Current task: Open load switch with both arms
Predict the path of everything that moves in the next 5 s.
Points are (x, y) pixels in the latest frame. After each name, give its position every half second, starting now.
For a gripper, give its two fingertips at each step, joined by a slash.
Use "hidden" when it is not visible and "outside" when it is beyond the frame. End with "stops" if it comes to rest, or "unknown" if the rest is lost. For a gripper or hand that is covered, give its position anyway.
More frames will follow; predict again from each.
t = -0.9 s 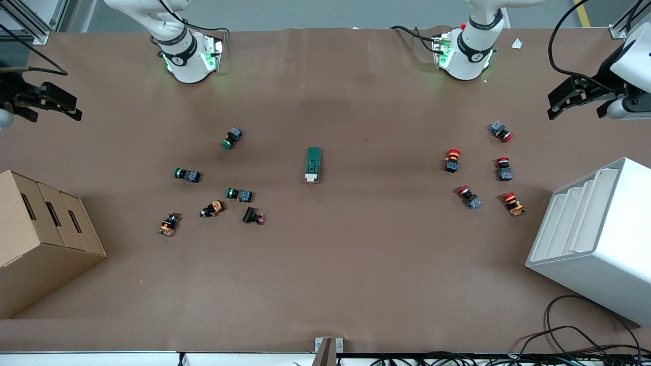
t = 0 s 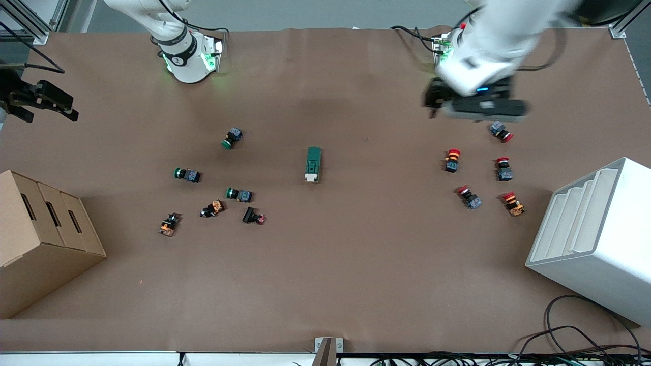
white load switch lever: (311, 177) (311, 177) (311, 177) (311, 177) (311, 177) (311, 177) (311, 177) hidden hidden hidden (312, 155)
robot's left gripper: (435, 116)/(477, 119) (350, 128)/(383, 125) (312, 142)/(339, 136) (300, 150)/(326, 146) (300, 153)/(325, 153) stops
robot's right gripper: (34, 119)/(75, 118) (34, 120)/(76, 119) (24, 118)/(67, 117) (49, 139)/(88, 139) (128, 137)/(157, 155) (222, 155)/(240, 181) (277, 169)/(286, 195) (300, 160)/(310, 183) (303, 148)/(314, 171) (302, 133)/(314, 157) (301, 129)/(313, 152)

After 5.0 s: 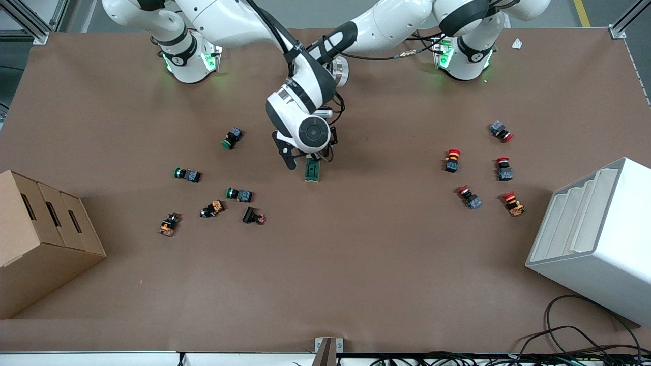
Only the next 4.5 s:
robot's left gripper: (302, 156)/(327, 157) (302, 156)/(327, 157) (302, 157)/(327, 157) (304, 158)/(329, 156) (292, 158)/(319, 152) (323, 171)/(355, 159) (389, 185)/(425, 171) (469, 183)/(511, 171) (534, 147)/(580, 145) (539, 120)/(582, 121)
robot's right gripper: (301, 129)/(313, 152) (301, 130)/(314, 153) (285, 139)/(301, 161) (183, 187)/(211, 203) (86, 201)/(120, 205) (73, 196)/(107, 198) (67, 186)/(103, 188) (59, 184)/(96, 183) (46, 154)/(85, 153) (39, 130)/(79, 129)

